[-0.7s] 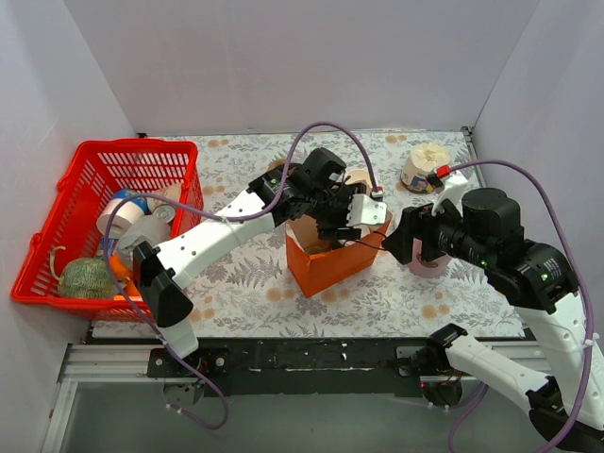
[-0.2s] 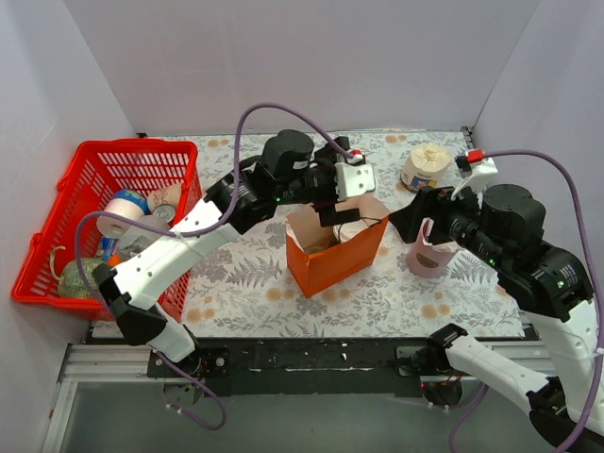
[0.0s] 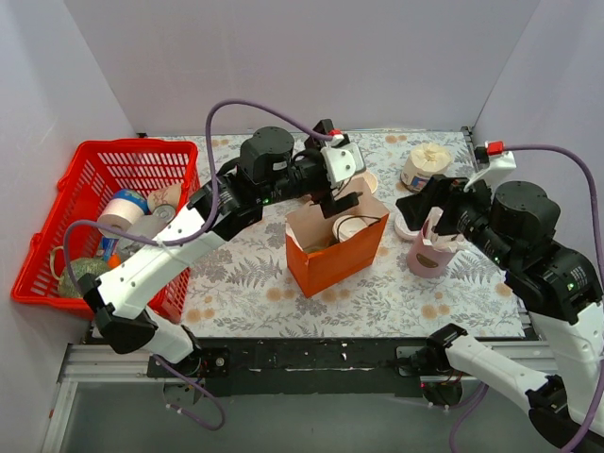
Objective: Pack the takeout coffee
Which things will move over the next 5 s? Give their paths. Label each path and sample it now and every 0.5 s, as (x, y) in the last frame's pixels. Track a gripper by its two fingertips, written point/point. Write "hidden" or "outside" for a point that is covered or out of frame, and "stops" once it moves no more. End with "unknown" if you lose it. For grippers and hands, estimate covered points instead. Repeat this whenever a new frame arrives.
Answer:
white wrapped straw: (440, 234) (440, 234) hidden hidden (438, 229) (430, 215) (397, 203) (353, 197) (328, 230) hidden hidden
robot's left gripper: (346, 147)/(362, 192) (260, 132)/(305, 134) (207, 204)/(241, 186) (208, 227)/(242, 208) (208, 229)/(242, 211) (214, 229)/(249, 212) (219, 232)/(254, 216) (221, 233)/(255, 217) (224, 235)/(259, 219) (224, 242)/(260, 226) (226, 239)/(260, 222)
robot's right gripper: (398, 199)/(433, 197) (402, 190)/(440, 190) (409, 235)/(439, 233) (426, 240)/(438, 240) (435, 227)/(435, 227) (453, 191)/(453, 191) (415, 160)/(415, 160) (379, 165)/(379, 165) (333, 201)/(333, 201) (322, 202)/(350, 185) (428, 177)/(461, 187)

